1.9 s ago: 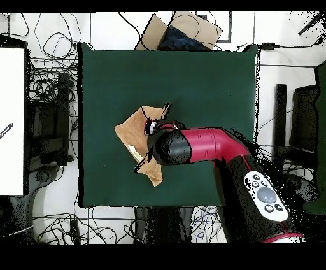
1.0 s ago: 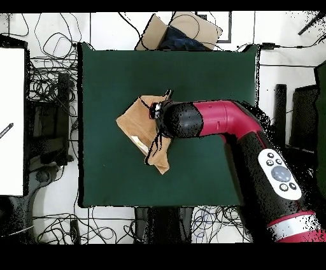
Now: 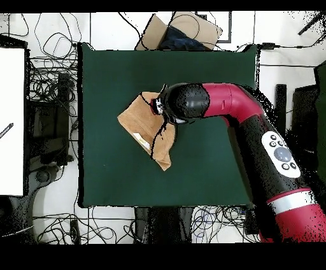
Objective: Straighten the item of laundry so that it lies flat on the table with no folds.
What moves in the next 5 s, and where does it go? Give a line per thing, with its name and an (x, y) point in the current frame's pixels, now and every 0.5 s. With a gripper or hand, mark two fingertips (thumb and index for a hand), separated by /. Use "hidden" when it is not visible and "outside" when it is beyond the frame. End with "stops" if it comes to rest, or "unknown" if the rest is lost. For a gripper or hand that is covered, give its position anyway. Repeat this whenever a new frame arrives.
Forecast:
tan towel: (151, 125) (152, 124) (157, 122) (159, 120) stops
gripper: (162, 103)/(162, 103) (164, 100)/(164, 100) (162, 97)/(172, 94) (164, 95)/(175, 92) (154, 111)/(165, 107) (137, 128)/(148, 123) (134, 135)/(144, 131) (136, 137)/(146, 133) (135, 134)/(145, 131) (129, 129)/(139, 126) (129, 139)/(138, 136)

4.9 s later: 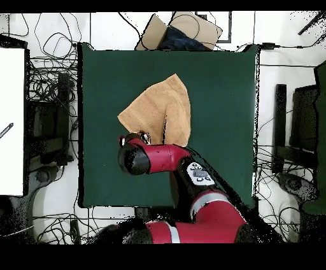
gripper: (129, 133)/(138, 131) (128, 144)/(137, 142) (127, 145)/(136, 142) (127, 145)/(136, 143) (129, 144)/(139, 142) (128, 144)/(138, 143) (123, 137)/(134, 136) (124, 130)/(134, 129) (124, 122)/(134, 121) (122, 118)/(133, 116) (122, 121)/(133, 120)

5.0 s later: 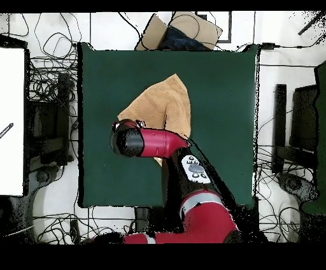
gripper: (124, 124)/(134, 123) (123, 135)/(133, 134) (125, 136)/(134, 135) (125, 137)/(134, 135) (134, 135)/(134, 135) (134, 135)/(134, 135) (132, 148)/(132, 148) (128, 157)/(131, 157) (126, 156)/(135, 155) (129, 144)/(139, 143) (135, 140)/(145, 139)

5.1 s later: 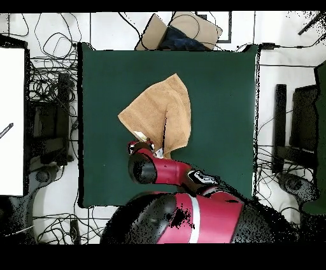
tan towel: (159, 120) (159, 119) (159, 119) (159, 121) (158, 124) (150, 130) (147, 135) stops
cardboard box: (179, 38) (179, 38) (179, 38) (179, 35) (179, 31) stops
dark blue garment: (181, 43) (181, 43) (181, 43) (181, 38) (180, 30) (173, 35) (171, 34) (171, 33) (171, 32) (167, 32) (164, 32)
orange cloth: hidden hidden hidden hidden (179, 39) (190, 40) (190, 40) (191, 40) (191, 40) (186, 40) (182, 39)
human hand: outside outside outside outside (200, 39)/(192, 41) (166, 26)/(164, 33) (170, 27)/(168, 32) (189, 29)/(187, 33) (195, 35)/(192, 39) (186, 35)/(184, 41) (179, 33)/(177, 40)
gripper: (135, 139)/(144, 139) (138, 138)/(144, 138) (141, 138)/(141, 138) (139, 138)/(139, 138) (129, 147)/(129, 147) (123, 159)/(123, 159) (116, 169)/(126, 168) (115, 176)/(125, 175) (117, 176)/(127, 175) (127, 172)/(137, 173) (138, 159)/(149, 160)

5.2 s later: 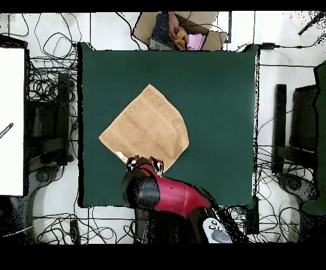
cardboard box: (179, 32) (179, 32) (178, 33) (179, 36) stops
dark blue garment: (164, 32) (167, 32) (168, 34) (165, 39) (164, 42) stops
orange cloth: (181, 39) (187, 38) (191, 40) (188, 44) (186, 46) stops
gripper: (139, 157)/(149, 158) (150, 148)/(161, 148) (166, 139)/(176, 140) (168, 135)/(179, 135) (164, 130)/(174, 130) (166, 125)/(176, 125) (168, 122)/(178, 122) (169, 125)/(179, 124) (173, 133)/(182, 132) (177, 136)/(186, 136) (172, 139)/(181, 138)

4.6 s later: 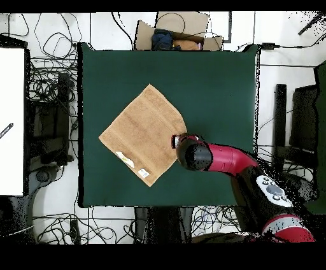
gripper: (177, 136)/(186, 136) (171, 139)/(180, 139) (167, 140)/(176, 139) (169, 139)/(178, 138) (174, 131)/(183, 130) (175, 127)/(185, 126) (176, 131)/(185, 130) (172, 136)/(181, 135) stops

